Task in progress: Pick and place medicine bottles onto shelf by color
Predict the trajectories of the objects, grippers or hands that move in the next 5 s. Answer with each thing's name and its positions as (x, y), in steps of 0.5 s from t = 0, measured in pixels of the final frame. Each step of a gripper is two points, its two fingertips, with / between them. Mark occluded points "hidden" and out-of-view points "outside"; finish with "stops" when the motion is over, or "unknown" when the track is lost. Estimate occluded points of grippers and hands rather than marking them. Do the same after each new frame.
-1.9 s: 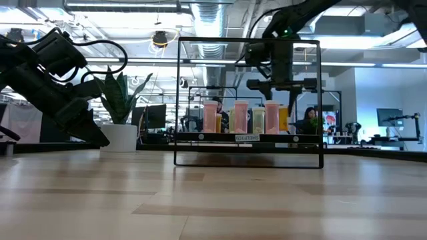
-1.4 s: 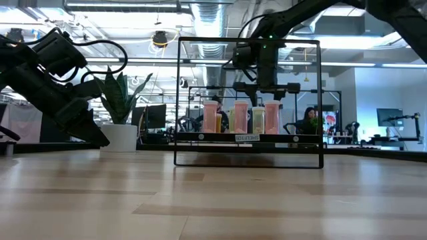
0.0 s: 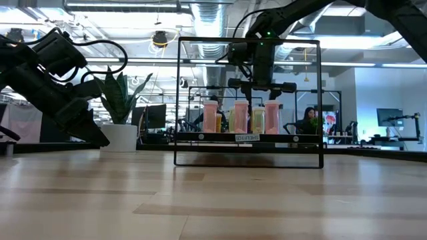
robot's right gripper: (249, 116)/(264, 118) (248, 119)/(264, 120) (247, 119)/(262, 121) (247, 119)/(263, 121) (247, 121)/(263, 123) (246, 120)/(262, 123) (247, 121)/(263, 123) (247, 121)/(263, 123) (247, 129)/(263, 130) (246, 129)/(262, 131) (244, 129)/(259, 131)

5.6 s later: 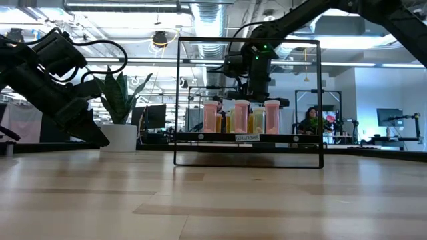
robot's left gripper: (104, 147)/(108, 146) (104, 147)/(108, 146) (104, 147)/(108, 146) (104, 147)/(108, 146) (104, 147)/(108, 146) (104, 147)/(108, 146) (104, 147)/(108, 146) (104, 147)/(108, 146) (104, 147)/(108, 146) (104, 147)/(108, 146) (114, 127)/(118, 123)
robot's right gripper: (243, 129)/(259, 131) (245, 123)/(262, 125) (248, 121)/(266, 123) (257, 93)/(273, 99) (280, 76)/(293, 88) (296, 74)/(303, 89) (308, 72)/(312, 87) stops

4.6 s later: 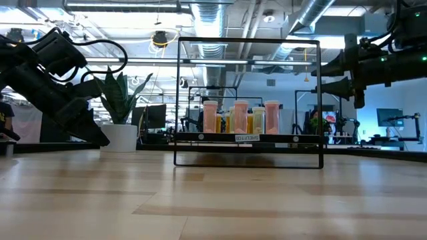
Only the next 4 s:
robot's left gripper: (105, 147)/(108, 146) (117, 118)/(121, 113) (119, 81)/(122, 70) (118, 76)/(121, 66) stops

